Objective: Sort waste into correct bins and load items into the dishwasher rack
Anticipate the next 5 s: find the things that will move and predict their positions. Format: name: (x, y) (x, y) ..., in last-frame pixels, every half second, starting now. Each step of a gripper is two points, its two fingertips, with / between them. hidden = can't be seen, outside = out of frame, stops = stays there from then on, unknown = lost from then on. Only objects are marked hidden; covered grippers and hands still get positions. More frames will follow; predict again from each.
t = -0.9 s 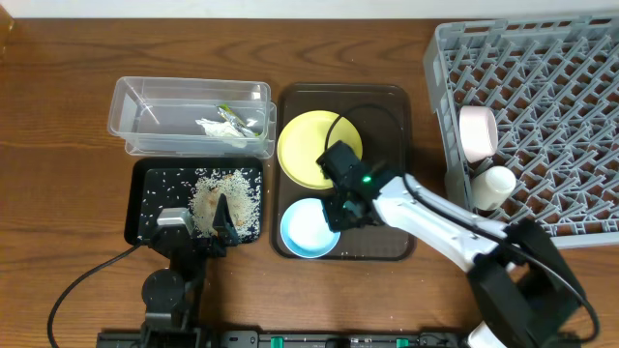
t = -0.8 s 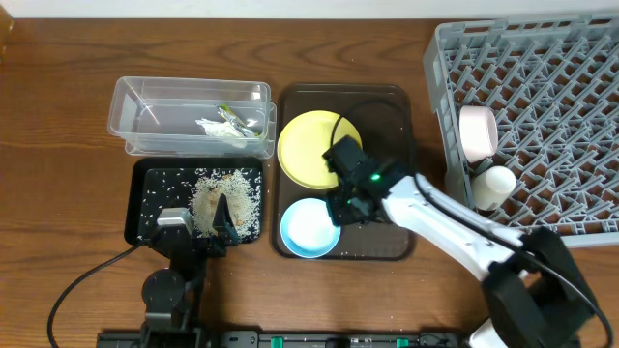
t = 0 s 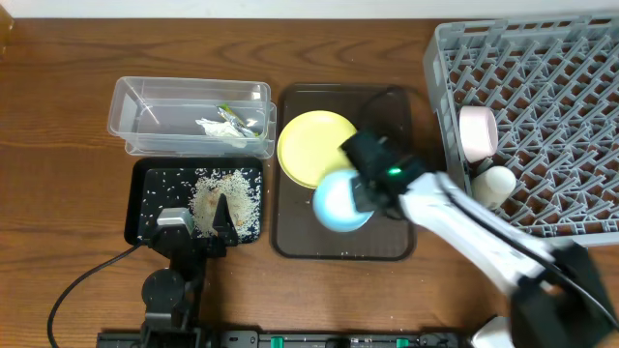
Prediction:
light blue bowl: (343, 200) (514, 85) (576, 124) (535, 135) (521, 146) (518, 150) stops
yellow plate: (319, 149) (319, 149) (319, 149) (319, 149) (319, 149) (321, 153) (388, 146) (497, 129) (606, 113) (557, 123) (537, 127)
robot's right gripper: (376, 191)/(376, 191) (556, 108)/(556, 108) (585, 126)/(585, 126) (530, 119)/(546, 120) (421, 121)/(457, 118) (343, 170)/(363, 171) (382, 163)/(382, 163) (552, 91)/(552, 91) outside (566, 105)/(586, 99) (482, 100)/(519, 86)

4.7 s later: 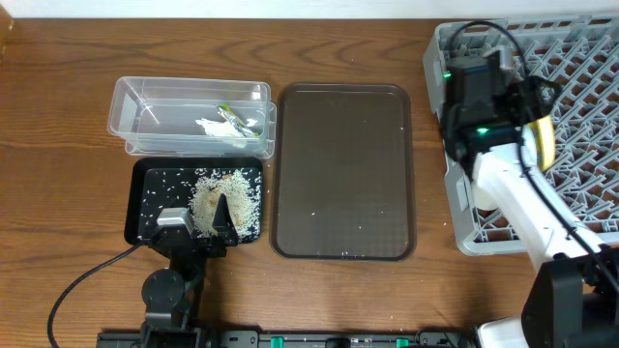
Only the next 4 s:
robot's right gripper: (526, 100)/(557, 88) (420, 128)/(469, 108) (363, 220)/(409, 179) (422, 181)/(481, 153) (421, 229)/(470, 207) (413, 217)/(462, 194) stops

